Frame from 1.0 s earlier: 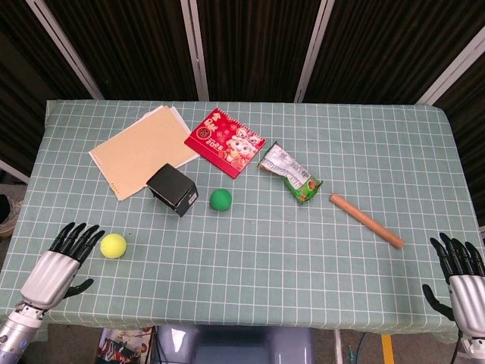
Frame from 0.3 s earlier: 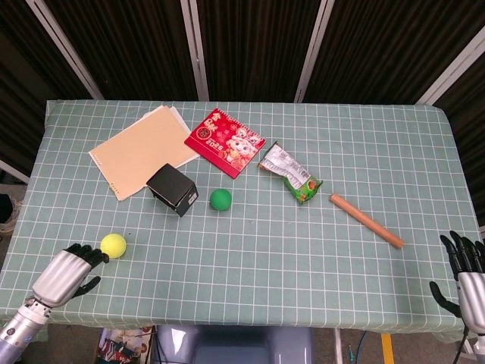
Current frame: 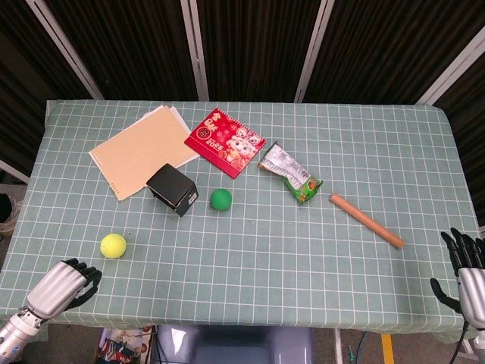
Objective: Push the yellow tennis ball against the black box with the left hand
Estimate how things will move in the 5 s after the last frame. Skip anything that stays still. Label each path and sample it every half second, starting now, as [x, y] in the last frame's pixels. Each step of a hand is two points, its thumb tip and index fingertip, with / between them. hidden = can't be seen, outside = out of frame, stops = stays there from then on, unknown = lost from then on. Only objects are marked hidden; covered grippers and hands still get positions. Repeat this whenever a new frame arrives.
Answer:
yellow tennis ball: [113, 246] [113, 246] [113, 246] [120, 242] [132, 238] [140, 232] [140, 228] [139, 224] [142, 219] [156, 206] [161, 204]
left robot hand: [96, 288]/[96, 284] [73, 281]/[73, 275] [85, 271]/[86, 266] [99, 266]/[100, 262] [115, 265]/[116, 258] [132, 267]/[134, 259] [136, 264]/[139, 256] [129, 259]/[131, 250] [130, 251]/[131, 243] [139, 244]/[140, 236] [144, 238]/[152, 222]

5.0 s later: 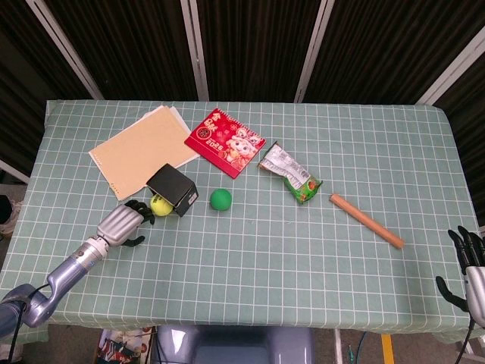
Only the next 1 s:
left robot hand: [144, 238]/[152, 222] [152, 235]/[165, 214] [149, 238]/[167, 211]

